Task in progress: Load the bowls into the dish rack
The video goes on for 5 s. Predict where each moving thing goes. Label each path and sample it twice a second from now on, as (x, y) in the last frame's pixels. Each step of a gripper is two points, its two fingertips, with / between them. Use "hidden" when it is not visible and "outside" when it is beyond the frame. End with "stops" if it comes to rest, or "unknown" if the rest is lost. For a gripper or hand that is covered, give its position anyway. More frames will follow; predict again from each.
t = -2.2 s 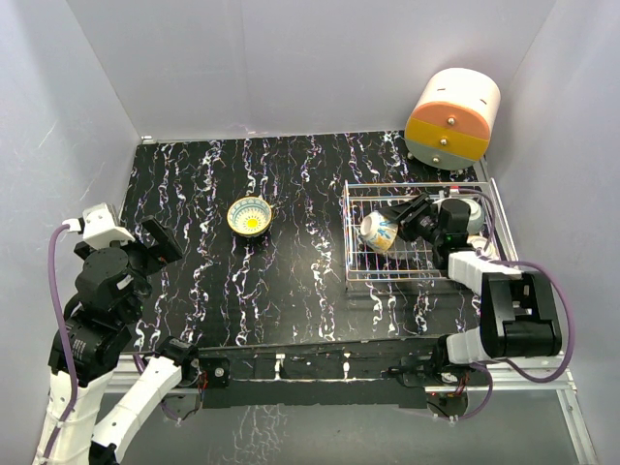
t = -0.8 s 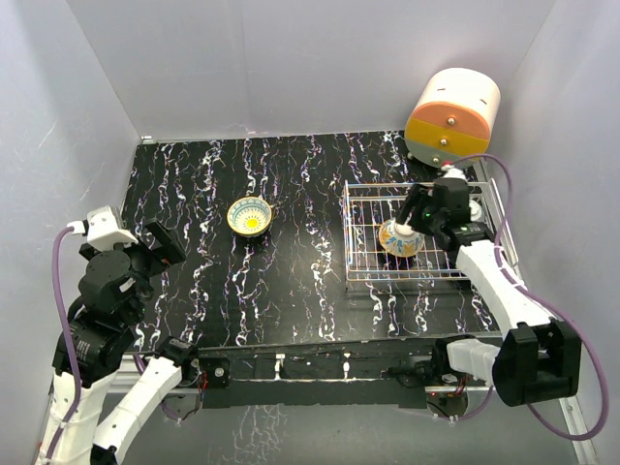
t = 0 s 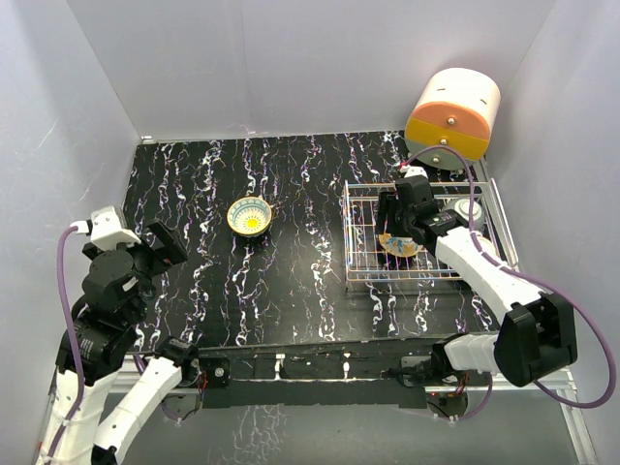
white bowl with orange and blue flowers: (400, 238) (400, 236) (407, 226) (416, 216) (421, 214) stops
robot's left gripper: (135, 243)/(175, 229) (133, 246)/(173, 231) (131, 246)/(172, 232) (131, 247)/(172, 232) (132, 246)/(172, 232) (134, 243)/(175, 230) (109, 242)/(151, 224) (103, 251)/(145, 233) (101, 254)/(142, 235) stops
robot's right gripper: (378, 225)/(401, 227) (381, 225)/(405, 227) (393, 208)/(416, 212) (403, 195)/(426, 200) (402, 193)/(425, 198) (376, 180)/(403, 182) (258, 213)/(278, 199) (232, 229)/(245, 213) (231, 244)/(243, 228) (234, 239)/(243, 227) (237, 237)/(243, 230)

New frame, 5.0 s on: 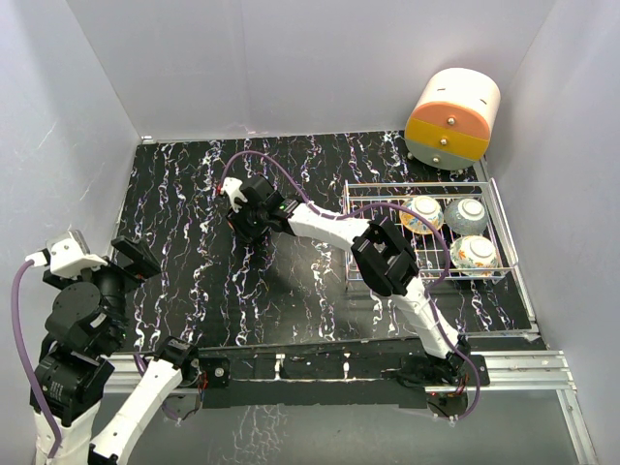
yellow dotted bowl: (250, 216) (251, 215) (256, 213) (253, 217) (247, 223) (252, 213) (282, 184) (344, 183) (384, 212) (377, 237) (375, 238)
robot's left gripper: (100, 256)/(142, 238) (98, 259)/(141, 240) (99, 259)/(141, 240) (101, 259)/(143, 240) (101, 259)/(143, 240) (101, 259)/(143, 240) (102, 258)/(145, 239) (111, 250)/(153, 233) (117, 246)/(159, 230) stops
robot's right gripper: (237, 237)/(243, 230) (238, 231)/(241, 228) (241, 222)/(243, 220) (238, 226)/(240, 223) (234, 226)/(236, 225) (238, 202)/(239, 201) (289, 170)/(290, 169) (370, 167)/(371, 167) (395, 202)/(396, 203) (390, 226)/(390, 227) (389, 224)/(389, 225)

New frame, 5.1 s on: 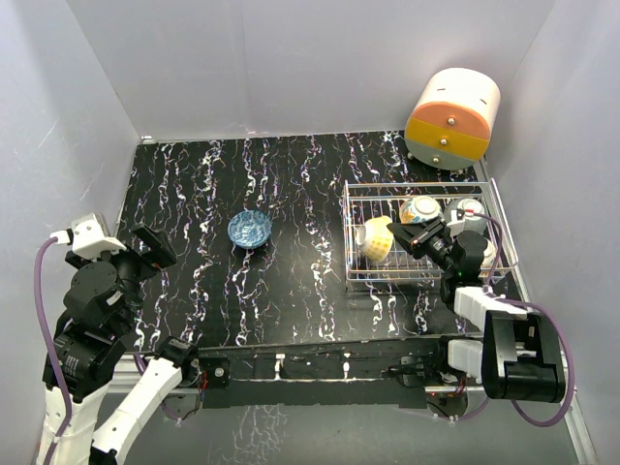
yellow dotted bowl: (375, 238) (380, 236) (385, 235) (387, 236) (389, 238) (389, 238) (389, 238) (390, 239) (393, 245) (401, 251) (401, 251)
robot's left gripper: (121, 244)/(163, 229) (122, 244)/(163, 229) (122, 244)/(164, 229) (125, 245)/(166, 229) (125, 244)/(166, 229) (130, 242)/(170, 228) (134, 240)/(174, 226) (136, 243)/(176, 229) stops
robot's right gripper: (389, 224)/(389, 226) (395, 224)/(396, 226) (405, 229)/(406, 233) (407, 229)/(412, 240) (408, 234)/(421, 249) (411, 212)/(432, 226) (368, 214)/(397, 217) (373, 222)/(404, 221) (382, 229)/(413, 229) (406, 222)/(438, 227) (364, 225)/(392, 225)

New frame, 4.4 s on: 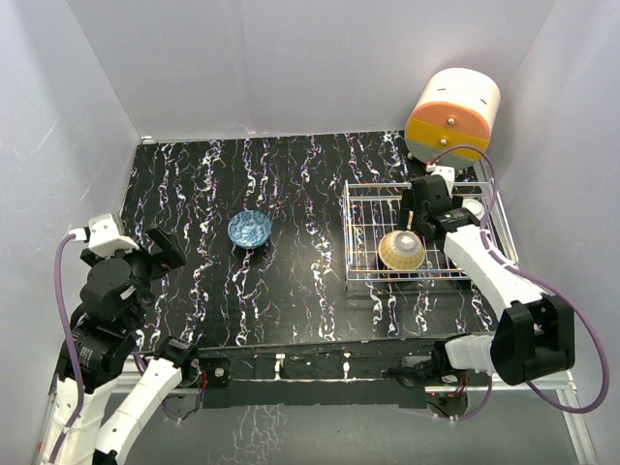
yellow dotted bowl: (401, 251) (401, 251) (404, 251) (414, 253) (423, 254) stops
robot's left gripper: (133, 246)/(173, 232) (134, 246)/(174, 232) (135, 245)/(175, 232) (134, 246)/(174, 233) (132, 249)/(172, 235) (134, 247)/(174, 234) (123, 243)/(164, 228) (117, 247)/(158, 230) (115, 250)/(157, 233) stops
robot's right gripper: (408, 223)/(440, 228) (368, 223)/(396, 223) (355, 241)/(382, 241) (370, 240)/(400, 241) (379, 243)/(410, 246) (359, 231)/(390, 230) (259, 223)/(284, 207) (238, 257)/(258, 238) (233, 256)/(250, 237) (239, 242)/(242, 239) (241, 254)/(243, 252)

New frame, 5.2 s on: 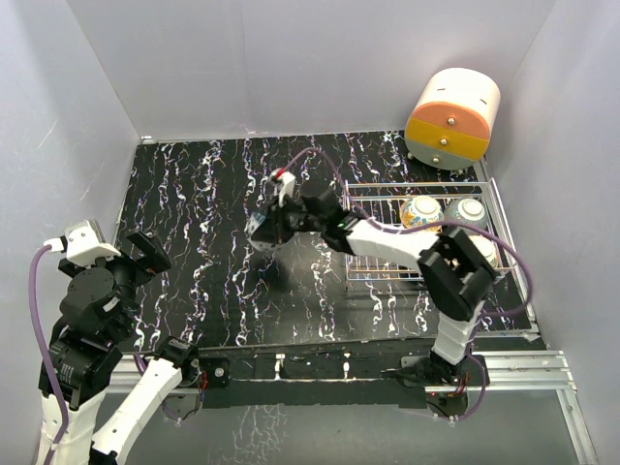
white spotted bowl with blue interior: (263, 233) (332, 196) (373, 204) (380, 221) (380, 222) (372, 222) (368, 223) (369, 225) (379, 228) (385, 232) (383, 230)
robot's left gripper: (114, 251)/(155, 234) (118, 250)/(159, 234) (123, 249)/(163, 234) (125, 248)/(166, 233) stops
robot's right gripper: (251, 237)/(253, 235) (315, 190)/(317, 189) (379, 197)/(379, 198) (382, 210)/(382, 212) (379, 207)/(379, 209) (371, 209)/(372, 211) (362, 208)/(362, 210) (365, 209)/(367, 216) (380, 210)/(382, 219) (389, 212)/(396, 225) (398, 206)/(412, 220)

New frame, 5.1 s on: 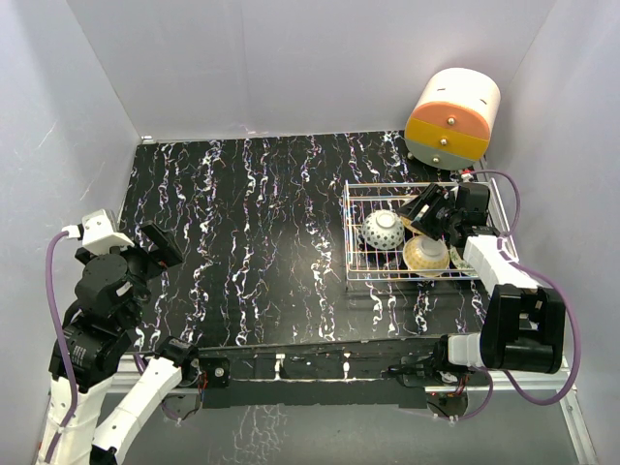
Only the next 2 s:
white spotted bowl with blue interior: (383, 230) (378, 230) (369, 229) stops
robot's left gripper: (130, 246)/(170, 230) (132, 245)/(172, 230) (136, 245)/(176, 231) (170, 236)/(209, 227) (178, 236)/(216, 228)
robot's right gripper: (399, 210)/(413, 223) (383, 210)/(399, 221) (377, 202)/(396, 212) (333, 206)/(364, 203) (330, 204)/(363, 199)

